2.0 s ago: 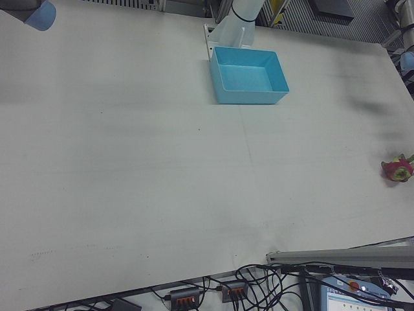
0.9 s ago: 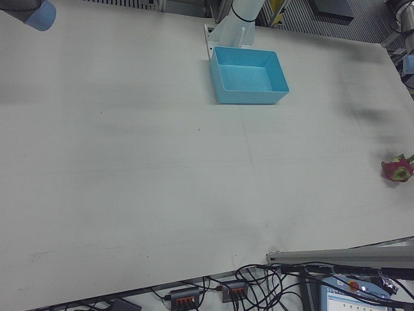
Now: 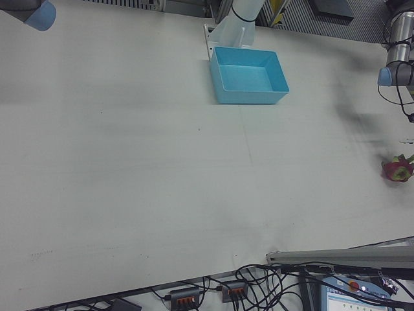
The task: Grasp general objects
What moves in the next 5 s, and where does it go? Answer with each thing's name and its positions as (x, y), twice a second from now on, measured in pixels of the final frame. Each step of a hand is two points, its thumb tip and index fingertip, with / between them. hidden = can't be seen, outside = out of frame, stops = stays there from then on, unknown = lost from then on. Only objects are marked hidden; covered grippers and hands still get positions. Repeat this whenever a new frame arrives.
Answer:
five-fingered robot hand: (400, 141)/(413, 170) (394, 143)/(413, 174) (388, 146)/(413, 179) (385, 149)/(412, 183) (382, 151)/(411, 185) (382, 151)/(410, 186) (382, 152)/(409, 186) (383, 152)/(405, 184) (383, 152)/(400, 182) (383, 152)/(400, 180) (385, 149)/(406, 176)

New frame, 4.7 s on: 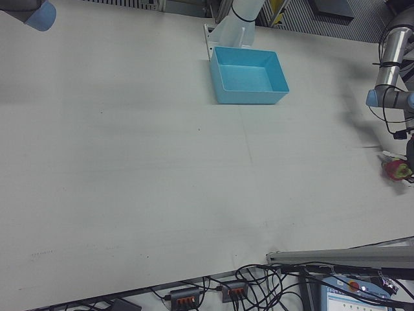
dragon fruit: (399, 168) (404, 163) (402, 155) (395, 146) (367, 128) (329, 106) (306, 87) (292, 71) (283, 63) (276, 58) (269, 53)
five-fingered robot hand: (383, 152)/(401, 180) (386, 146)/(409, 174) (384, 138)/(408, 165) (379, 127)/(401, 155) (358, 112)/(369, 133) (330, 94)/(327, 106) (311, 77)/(302, 84) (297, 61)/(288, 67) (287, 52)/(278, 57) (280, 47)/(271, 51) (272, 41)/(263, 46)

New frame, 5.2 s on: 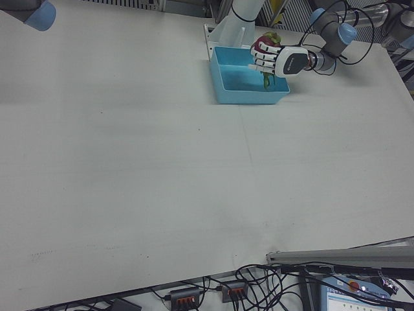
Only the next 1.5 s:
dragon fruit: (267, 51) (264, 50) (252, 57) (236, 67)
five-fingered robot hand: (270, 40)/(260, 43) (268, 38)/(259, 45) (269, 37)/(252, 46) (272, 37)/(242, 47)

